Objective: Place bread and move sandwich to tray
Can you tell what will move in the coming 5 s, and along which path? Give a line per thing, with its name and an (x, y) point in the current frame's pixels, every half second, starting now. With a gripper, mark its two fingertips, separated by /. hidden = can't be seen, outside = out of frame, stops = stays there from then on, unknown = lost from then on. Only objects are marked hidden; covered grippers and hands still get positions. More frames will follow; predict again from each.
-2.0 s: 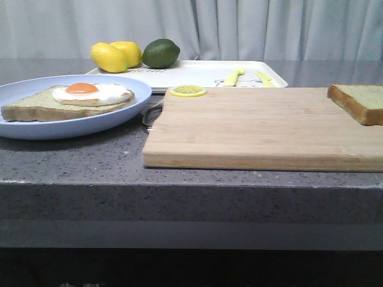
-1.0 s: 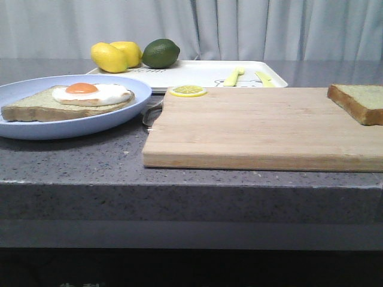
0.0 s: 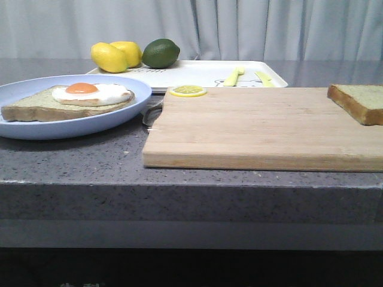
plain bread slice: (377, 104) (377, 104) (377, 104) (377, 104) (377, 104) (373, 104) (370, 104) (315, 55) (221, 7) (51, 40) (64, 82)
robot's right gripper: outside outside outside outside outside outside outside outside outside (103, 27)/(107, 35) (117, 70)/(120, 76)

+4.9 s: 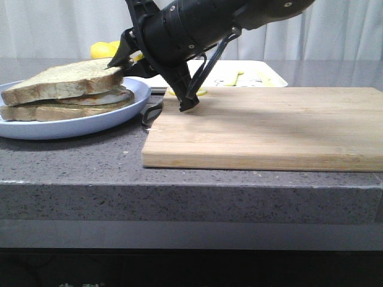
plain bread slice: (65, 82) (64, 81) (63, 81) (62, 81) (63, 80) (63, 80) (63, 80) (63, 80) (62, 80) (52, 79) (88, 63)
light blue plate: (62, 108) (62, 108) (62, 108) (62, 108) (62, 108) (62, 108) (62, 108) (62, 108) (61, 107) (51, 106) (85, 88)
bread slice with fried egg: (69, 103) (69, 103) (69, 103) (69, 103) (69, 103) (69, 103) (69, 103) (69, 103) (68, 103) (58, 102) (92, 85)
robot's right gripper: (117, 70)/(120, 76) (112, 67)/(119, 79) (125, 17)/(140, 40) outside outside outside outside stops

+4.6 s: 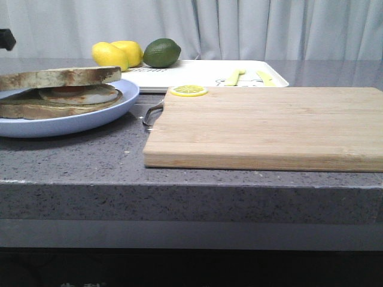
plain bread slice: (51, 78) (94, 61) (137, 43) (163, 38) (170, 46) (173, 51) stops
light blue plate: (50, 106) (91, 85) (133, 64) (159, 58) (167, 66) (169, 70) stops
bread slice with fried egg: (57, 102) (97, 82) (138, 62) (163, 56) (172, 63) (173, 67) stops
robot's left gripper: outside outside (72, 28)/(74, 27) (113, 58)/(114, 57) (122, 69)/(123, 68) (118, 71)/(130, 61) (117, 55)/(123, 49) outside outside outside outside

